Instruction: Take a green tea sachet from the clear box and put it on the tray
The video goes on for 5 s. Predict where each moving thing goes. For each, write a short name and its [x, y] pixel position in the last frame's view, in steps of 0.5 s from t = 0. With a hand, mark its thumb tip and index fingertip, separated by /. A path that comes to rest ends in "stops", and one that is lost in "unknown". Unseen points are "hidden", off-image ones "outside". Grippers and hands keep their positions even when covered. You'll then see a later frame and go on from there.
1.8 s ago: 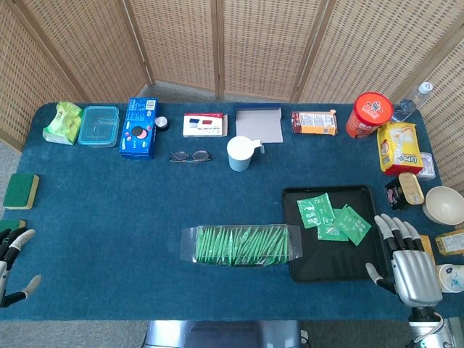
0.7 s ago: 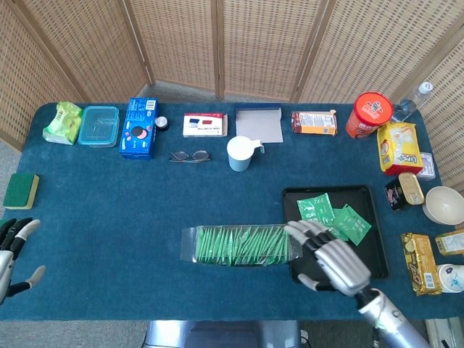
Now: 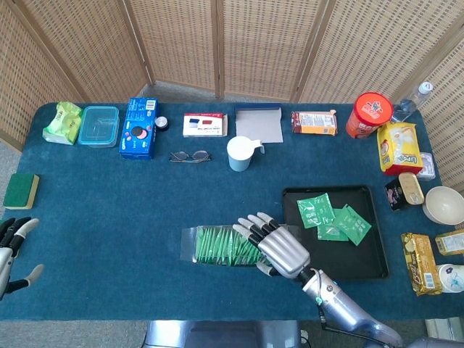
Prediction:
clear plastic box of tea sachets: [241, 245] [241, 245] [241, 245] [241, 243] [243, 240] [245, 238] [245, 233] stops
left hand: [42, 266]/[38, 220] [40, 267]/[35, 221] [39, 267]/[34, 221] [40, 266]/[35, 220] [40, 265]/[34, 220] [40, 264]/[34, 219] [38, 265]/[32, 220] [36, 265]/[29, 220] [36, 264]/[28, 219] [38, 264]/[30, 219] [40, 264]/[32, 219]
right hand: [258, 265]/[233, 226] [253, 256]/[230, 221] [256, 237]/[234, 204] [257, 223]/[238, 203] [251, 217]/[244, 204] [251, 212]/[247, 199] [259, 204]/[245, 185] [260, 205]/[242, 174] [250, 232]/[227, 201] [254, 247]/[230, 226] [258, 249]/[240, 235]

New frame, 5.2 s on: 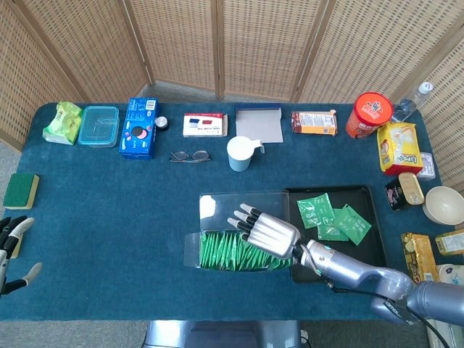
green tea sachet: [258, 250] [258, 250] [258, 250] [255, 253] [252, 254] [251, 253] [251, 248] [256, 238] [286, 224] [306, 209] [325, 221]
green tea sachet: [255, 250] [255, 250] [255, 250] [253, 253] [250, 254] [248, 253] [249, 249] [255, 239] [285, 226] [305, 211] [318, 228]
right hand: [258, 250]/[243, 238] [258, 252]/[243, 242] [256, 252]/[241, 242] [253, 252]/[239, 245] [250, 252]/[237, 247] [248, 251]/[237, 247] [250, 244]/[240, 241] [262, 233]/[252, 229] [297, 221]/[287, 213] [321, 210]/[313, 202] [339, 213]/[326, 192]

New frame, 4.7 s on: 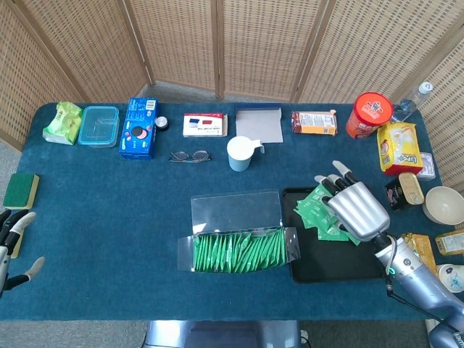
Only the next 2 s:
green tea sachet: [317, 206] [331, 233] stops
green tea sachet: [316, 209] [319, 245] stops
left hand: [44, 257]/[36, 213] [41, 259]/[33, 215] [40, 265]/[31, 221] [40, 272]/[32, 228] [44, 281]/[37, 237]
right hand: [332, 207]/[323, 199] [345, 218]/[328, 186] [356, 227]/[348, 188] [367, 239]/[367, 195] [373, 256]/[378, 216]

